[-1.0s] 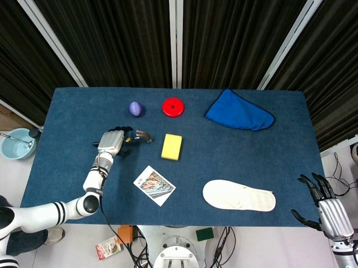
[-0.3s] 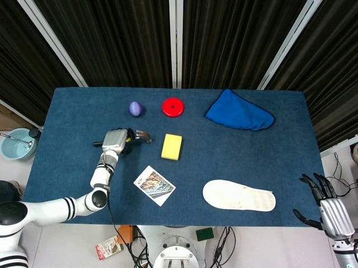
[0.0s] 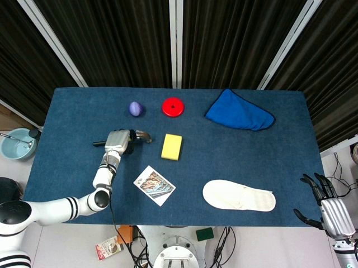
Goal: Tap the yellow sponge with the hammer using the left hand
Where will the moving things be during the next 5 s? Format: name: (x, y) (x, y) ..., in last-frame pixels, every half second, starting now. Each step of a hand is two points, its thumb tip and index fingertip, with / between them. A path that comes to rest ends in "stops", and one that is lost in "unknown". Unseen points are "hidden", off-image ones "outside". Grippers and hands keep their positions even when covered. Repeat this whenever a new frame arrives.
claw hammer with black handle: (123, 140) (123, 140) (123, 140) (123, 140) (123, 141) (123, 137) (148, 141) (146, 139) (143, 139) (136, 141) (120, 138)
left robot hand: (132, 145)/(135, 136) (134, 143)/(136, 137) (134, 143)/(136, 137) (134, 143)/(136, 137) (134, 140)/(136, 135) (136, 137)/(138, 131) (161, 146)/(164, 140) (159, 143)/(162, 137) (157, 142)/(160, 137) (150, 145)/(153, 139) (133, 141)/(136, 130)

